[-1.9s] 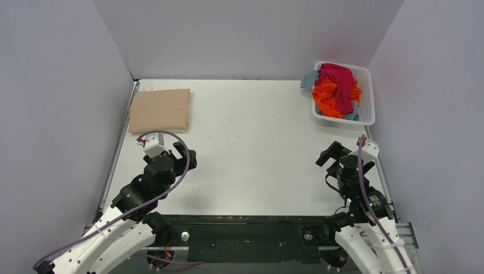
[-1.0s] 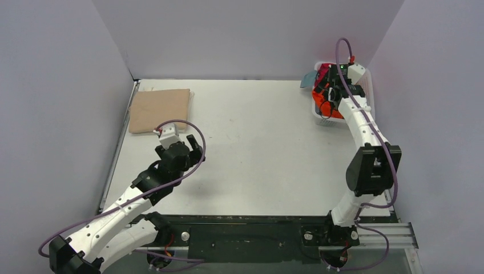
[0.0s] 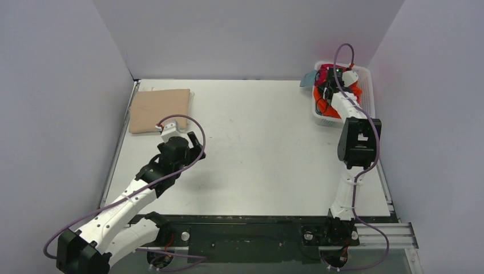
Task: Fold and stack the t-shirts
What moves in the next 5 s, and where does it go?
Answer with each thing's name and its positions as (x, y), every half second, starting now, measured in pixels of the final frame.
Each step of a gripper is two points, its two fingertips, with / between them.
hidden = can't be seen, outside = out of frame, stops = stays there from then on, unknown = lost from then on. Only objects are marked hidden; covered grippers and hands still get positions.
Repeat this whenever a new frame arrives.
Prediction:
orange t-shirt: (335, 97) (340, 85) (342, 66) (313, 56) (256, 105) (256, 152) (256, 154) (256, 154) (256, 154) (256, 153) (257, 136)
crimson t-shirt: (337, 84) (337, 90) (338, 94) stops
robot's left gripper: (182, 154)/(201, 146) (182, 152)/(202, 144) (182, 151)/(201, 143) (180, 151)/(199, 143) (170, 160)/(188, 150) (181, 166)/(199, 156) (189, 164)/(205, 154) (204, 151)/(205, 150) (203, 153)/(203, 153) (200, 150)/(200, 150) (167, 108)/(167, 108)
robot's right gripper: (323, 89)/(323, 89) (345, 65)/(345, 65) (364, 35)/(364, 35) (314, 14)/(314, 14) (267, 99)/(269, 100) (301, 138)/(320, 147) (285, 161)/(304, 168) (281, 160)/(298, 167) (280, 158)/(291, 162) (284, 156)/(284, 156) (316, 120)/(316, 120)

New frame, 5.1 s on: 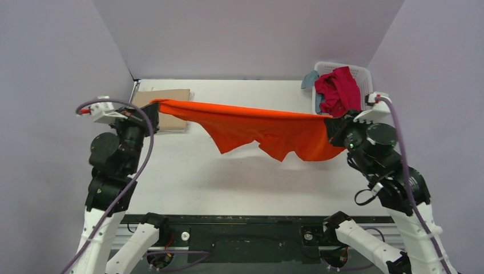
orange t-shirt: (257, 129) (242, 154) (248, 173) stops
robot's left gripper: (154, 102)/(154, 102) (124, 112)/(124, 112) (181, 141)/(181, 141) (188, 143)/(188, 143) (187, 148)/(187, 148) stops
robot's right gripper: (323, 115)/(323, 115) (325, 130)/(325, 130) (294, 135)/(296, 135) (285, 123)/(306, 125) (273, 187)/(291, 184) (269, 196)/(280, 193) (276, 194)/(284, 192) (276, 196)/(282, 195) (270, 195)/(276, 194) (264, 188)/(271, 186) (270, 185)/(274, 184)

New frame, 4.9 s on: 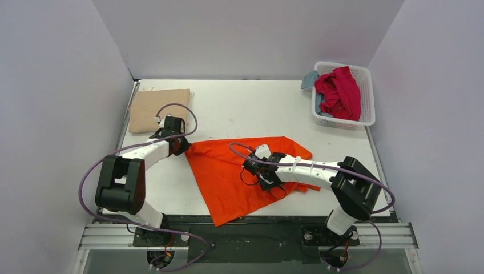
orange t-shirt: (247, 174) (247, 174) (241, 163) (265, 124) (254, 143) (243, 164) (250, 173) (250, 173) (250, 173) (253, 155) (251, 147)
robot's left gripper: (186, 148)/(186, 148) (185, 147)/(185, 147) (178, 124)/(178, 124) (143, 79)/(143, 79) (95, 89)/(95, 89) (164, 92)/(164, 92) (183, 125)/(197, 116) (188, 120)/(204, 111) (198, 147)/(214, 140) (200, 130)/(215, 123) (201, 121)/(217, 114)
robot's right gripper: (269, 186)/(274, 184) (276, 179)/(276, 179) (305, 128)/(305, 128) (346, 100)/(346, 100) (371, 114)/(371, 114) (313, 79)/(313, 79) (274, 107)/(288, 100) (280, 112)/(301, 113) (280, 154)/(299, 158) (283, 137)/(301, 143) (280, 129)/(298, 134)

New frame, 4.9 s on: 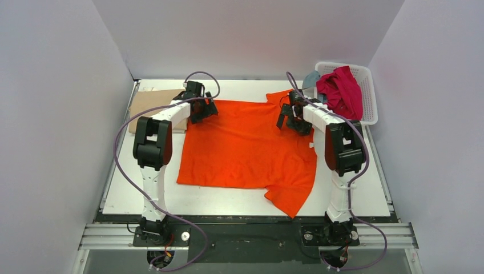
robot's left gripper: (202, 120)/(217, 113) (179, 136)/(196, 126) (170, 190)/(183, 177) (182, 180)/(183, 180) (181, 181)/(181, 181) (181, 181)/(181, 181) (181, 182)/(181, 182) (178, 189)/(178, 189) (179, 189)/(179, 189) (179, 170)/(179, 170) (183, 157)/(183, 157)
robot's right gripper: (281, 129)/(299, 134) (269, 146)/(290, 147) (276, 186)/(297, 187) (276, 187)/(298, 188) (274, 209)/(290, 206) (279, 211)/(287, 210) (289, 206)/(289, 206) (298, 216)/(298, 216) (298, 201)/(298, 201) (301, 178)/(301, 178) (301, 163)/(301, 163)

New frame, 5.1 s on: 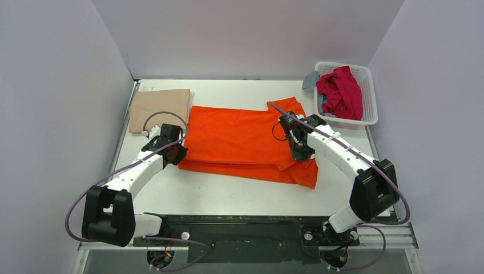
orange t-shirt: (250, 143) (250, 141) (250, 140) (250, 140) (250, 140) (250, 148) (250, 165) (249, 174) stops
robot's left gripper: (183, 155)/(183, 155) (183, 154)/(183, 154) (176, 146)/(188, 133) (185, 151)/(199, 139) (191, 157)/(206, 146) (190, 161)/(205, 151) (185, 196)/(202, 184) (183, 204)/(198, 190) (176, 168)/(193, 155) (169, 149)/(181, 137) (175, 147)/(182, 141)
robot's right gripper: (301, 160)/(301, 160) (299, 148)/(299, 148) (290, 138)/(300, 134) (275, 154)/(295, 155) (273, 160)/(292, 163) (277, 164)/(296, 167) (279, 188)/(299, 190) (283, 193)/(303, 195) (281, 142)/(303, 147) (274, 108)/(293, 112) (277, 114)/(294, 117)

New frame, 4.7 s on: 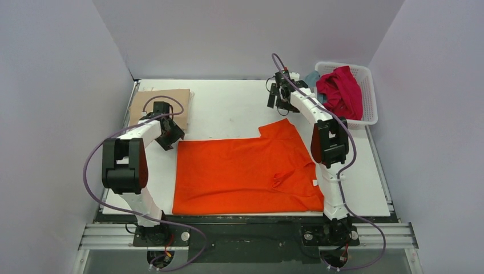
orange t-shirt: (249, 174) (249, 174) (249, 174) (249, 174) (248, 176) (247, 183) (248, 186) (248, 187) (248, 187) (248, 187) (249, 181)
robot's left gripper: (172, 148)/(182, 139) (177, 145)/(182, 142) (181, 144)/(181, 144) (182, 143)/(182, 143) (189, 151)/(189, 151) (181, 165)/(181, 165) (175, 172)/(175, 172) (176, 178)/(176, 178) (165, 186)/(178, 172) (185, 175)/(200, 163) (191, 181)/(206, 170)
robot's right gripper: (275, 107)/(292, 110) (277, 116)/(292, 119) (278, 121)/(287, 122) (283, 123)/(283, 123) (285, 135)/(285, 135) (290, 151)/(290, 151) (295, 159)/(295, 159) (296, 169)/(296, 169) (292, 183)/(307, 186) (285, 174)/(302, 182) (287, 169)/(303, 181)

